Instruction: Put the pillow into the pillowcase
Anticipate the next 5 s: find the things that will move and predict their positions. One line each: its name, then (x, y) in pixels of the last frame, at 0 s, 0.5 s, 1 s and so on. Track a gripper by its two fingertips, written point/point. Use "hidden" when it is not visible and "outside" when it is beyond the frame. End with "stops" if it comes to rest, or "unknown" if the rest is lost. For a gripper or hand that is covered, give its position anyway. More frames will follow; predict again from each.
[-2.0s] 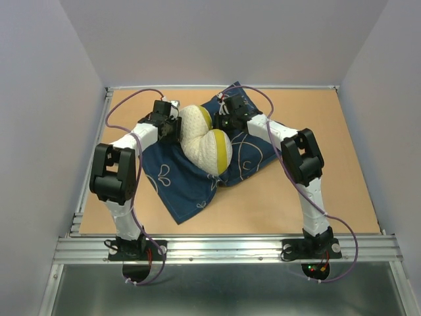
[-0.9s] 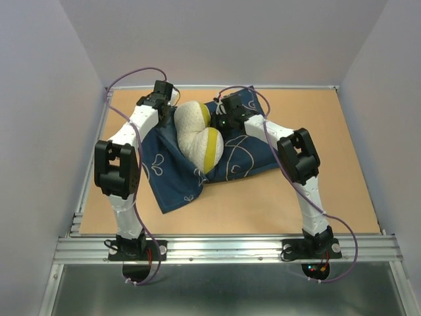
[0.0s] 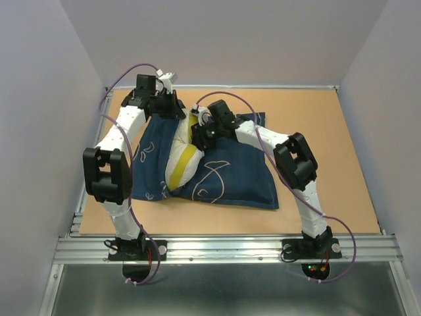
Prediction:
white pillow with yellow band: (195, 149) (192, 149) (191, 150) (191, 151) (191, 155) (187, 157) stops
navy embroidered pillowcase: (205, 160) (212, 164) (213, 165) (214, 166) (214, 170) (213, 169) (218, 173) (218, 173) (217, 171) (216, 169) (214, 167)
left gripper: (185, 116)/(183, 118) (185, 114)/(183, 117) (187, 115)/(184, 118) (191, 118)/(188, 120) (191, 120)/(188, 122) (185, 129)/(182, 131) (180, 129)/(178, 131) (180, 129)/(178, 131) (180, 131)/(177, 133) (180, 134)/(177, 136) (180, 140)/(177, 142)
right gripper: (193, 140)/(199, 149) (191, 138)/(199, 137) (193, 129)/(201, 130) (193, 126)/(201, 128) (190, 132)/(197, 137) (186, 132)/(193, 136) (190, 134)/(199, 136) (188, 134)/(199, 134) (194, 125)/(202, 127) (188, 129)/(196, 131) (182, 132)/(190, 135)

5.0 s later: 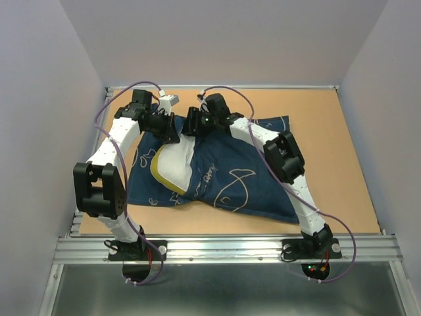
white pillow with yellow band: (187, 159) (190, 158) (192, 157) (194, 156) (195, 155) (203, 151) (210, 146) (215, 144) (215, 144) (211, 139) (205, 133)
navy embroidered pillowcase: (214, 167) (216, 166) (217, 165) (218, 164) (219, 162) (221, 158) (228, 150) (233, 145) (222, 149) (211, 146) (204, 140)
left gripper: (180, 140)/(177, 142) (181, 137)/(178, 139) (182, 134)/(179, 137) (182, 132)/(180, 134) (183, 132)/(180, 134) (183, 135)/(181, 138) (183, 139)/(181, 141) (185, 132)/(183, 134) (188, 125)/(186, 128) (183, 124)/(181, 126) (179, 132)/(177, 134)
right gripper: (182, 132)/(190, 135) (170, 153)/(180, 157) (158, 174)/(170, 179) (149, 190)/(162, 196) (152, 187)/(164, 194) (177, 157)/(187, 167) (189, 143)/(197, 153) (189, 142)/(197, 153) (189, 141)/(202, 155) (189, 135)/(202, 151) (194, 130)/(205, 143)

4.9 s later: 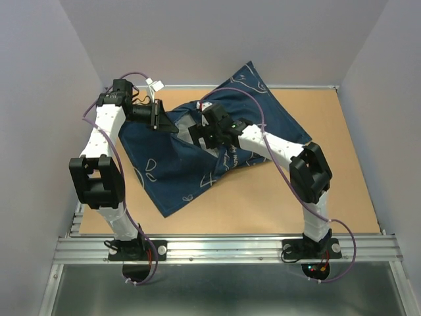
white pillow with yellow band: (207, 134) (200, 130) hidden hidden hidden hidden hidden (199, 147) stops
navy embroidered pillowcase: (207, 140) (199, 140) (194, 147) (191, 151) (193, 148) (198, 147) (203, 147) stops
left gripper: (179, 130)/(177, 133) (178, 135)/(176, 137) (179, 129)/(177, 132) (178, 125)/(176, 128) (174, 121)/(172, 124) (173, 124)/(170, 127) (176, 140)/(173, 142) (179, 152)/(175, 154) (178, 149)/(175, 152) (177, 144)/(174, 147) (180, 139)/(176, 142)
right gripper: (189, 130)/(199, 146) (205, 132)/(220, 134) (199, 149)/(209, 155) (198, 152)/(206, 155) (217, 134)/(224, 133) (235, 127)/(242, 127) (242, 136)/(249, 136) (231, 136)/(239, 136) (194, 143)/(203, 143) (191, 144)/(197, 144) (197, 129)/(201, 129)

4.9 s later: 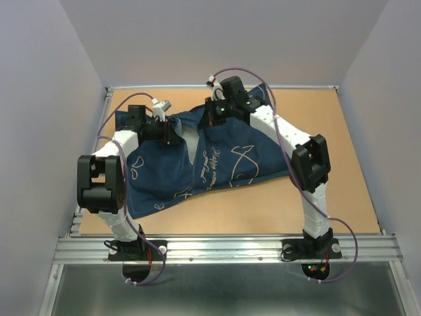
navy embroidered pillowcase: (205, 149) (204, 150) (205, 148) (216, 138) (223, 133) (223, 132) (223, 131) (232, 118) (231, 125) (217, 149) (214, 140)
left gripper: (184, 140)/(182, 142) (170, 138)/(161, 143) (168, 137)/(155, 142) (178, 125)/(166, 127) (155, 147)/(147, 152) (148, 163)/(140, 172) (146, 162)/(140, 168) (132, 115)/(130, 118) (129, 84)/(125, 90) (137, 97)/(130, 105) (147, 127)/(140, 136)
right gripper: (199, 126)/(203, 126) (192, 136)/(196, 137) (191, 138)/(195, 139) (219, 116)/(230, 118) (296, 151)/(311, 148) (311, 171)/(325, 169) (308, 164)/(316, 164) (341, 114)/(344, 116) (338, 86)/(346, 91) (297, 102)/(313, 108) (298, 133)/(317, 131)

